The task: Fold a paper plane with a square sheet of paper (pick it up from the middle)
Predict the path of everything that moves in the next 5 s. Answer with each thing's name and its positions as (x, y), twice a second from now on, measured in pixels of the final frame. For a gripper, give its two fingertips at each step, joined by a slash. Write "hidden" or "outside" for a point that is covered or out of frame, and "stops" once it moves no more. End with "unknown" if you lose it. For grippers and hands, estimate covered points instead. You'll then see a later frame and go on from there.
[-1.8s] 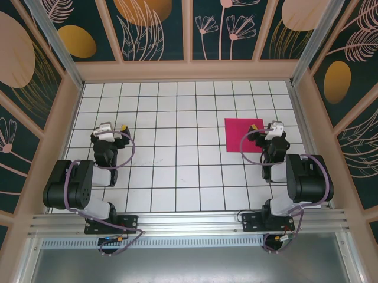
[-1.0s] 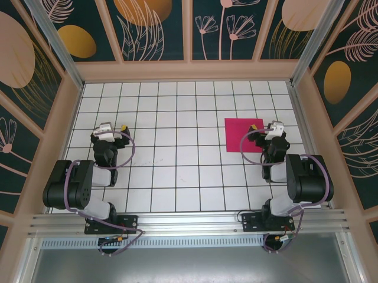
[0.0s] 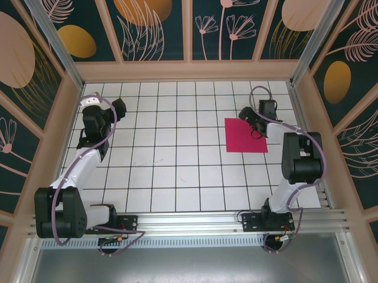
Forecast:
red square paper sheet: (246, 135) (242, 136) (203, 154) (203, 154) (203, 154) (202, 154) (194, 150) (184, 145) (189, 145) (193, 146) (195, 146)
robot's left gripper: (98, 109)/(117, 101) (104, 115)/(123, 107) (105, 117)/(124, 109) (106, 118)/(124, 110) (107, 119)/(125, 110) (107, 119)/(125, 111) (108, 119)/(126, 111) (115, 119)/(132, 112) (118, 120)/(134, 112) (128, 128)/(140, 120) (148, 137)/(158, 128)
robot's right gripper: (244, 114)/(258, 124) (234, 118)/(247, 128) (189, 139)/(205, 143) (192, 148)/(210, 144) (192, 154)/(210, 148) (194, 154)/(209, 149) (192, 151)/(199, 150) (182, 138)/(185, 139) (190, 141)/(199, 143) (195, 141)/(204, 142) (197, 141)/(206, 143)

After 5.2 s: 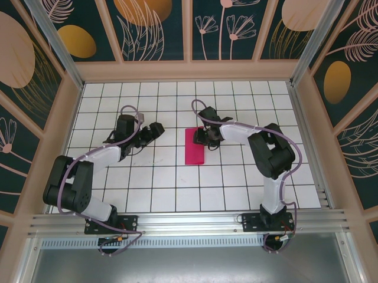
robot's left gripper: (154, 137)/(163, 129) (163, 138)/(172, 132) (172, 139)/(179, 135) (176, 141)/(180, 138) (184, 140)/(186, 139) (186, 142)/(187, 142) (188, 144)/(189, 144) stops

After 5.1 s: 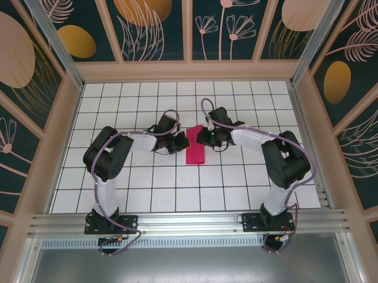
robot's right gripper: (198, 141)/(201, 141) (195, 147)/(196, 147) (199, 150)/(200, 150) (208, 148)/(209, 149) (198, 146)/(198, 146) (209, 144)/(209, 144) (196, 138)/(197, 138) (204, 135)/(204, 135) (200, 130)/(200, 130) (204, 130)/(204, 130) (207, 129)/(207, 129)

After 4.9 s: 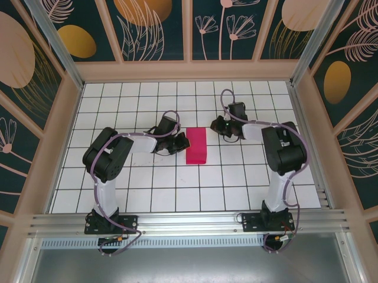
red square paper sheet: (196, 146) (196, 146) (196, 146) (196, 146) (193, 145) (193, 145) (191, 145) (184, 137) (184, 137) (184, 137) (186, 140)
robot's left gripper: (187, 147)/(188, 147) (187, 147)/(188, 147) (187, 147)/(187, 147) (187, 146)/(187, 146) (180, 131)/(185, 129) (173, 135)/(177, 132) (169, 142)/(174, 140) (163, 144)/(168, 141) (165, 143)/(169, 141) (173, 141)/(176, 139) (177, 145)/(180, 143)
robot's right gripper: (211, 127)/(211, 127) (198, 149)/(198, 149) (202, 159)/(202, 159) (208, 159)/(208, 159) (207, 148)/(208, 148) (199, 156)/(199, 156) (190, 159)/(190, 159) (180, 150)/(180, 150) (187, 133)/(187, 133) (192, 128)/(192, 128) (200, 143)/(200, 143)

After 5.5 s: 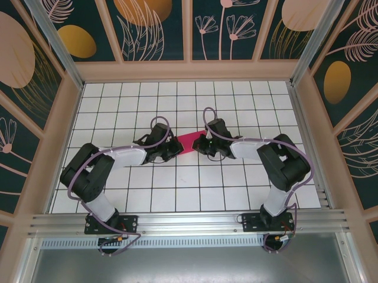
robot's right gripper: (193, 147)/(193, 147) (191, 149)/(191, 149) (191, 150)/(192, 150) (192, 149)/(193, 149) (204, 143)/(204, 143) (189, 148)/(189, 148) (191, 149)/(192, 149) (212, 142)/(212, 143) (204, 139)/(204, 139) (196, 146)/(196, 146) (196, 146)/(196, 146)

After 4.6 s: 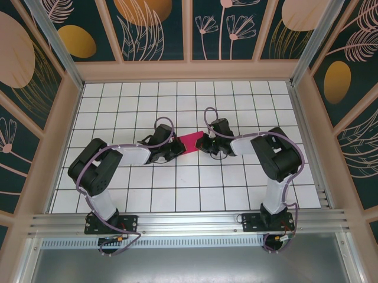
robot's left gripper: (184, 150)/(185, 150) (188, 146)/(189, 146) (184, 150)/(184, 150) (176, 154)/(176, 153) (169, 155)/(169, 155) (158, 149)/(160, 147) (142, 142)/(151, 136) (141, 145)/(151, 137) (144, 145)/(154, 138) (148, 146)/(159, 138) (160, 151)/(171, 143)
robot's right gripper: (196, 146)/(196, 146) (196, 146)/(196, 146) (196, 146)/(196, 146) (196, 146)/(196, 146) (196, 146)/(196, 146) (196, 144)/(196, 144) (174, 140)/(175, 140) (170, 146)/(171, 146) (187, 150)/(194, 149) (194, 146)/(201, 147) (193, 141)/(200, 143)

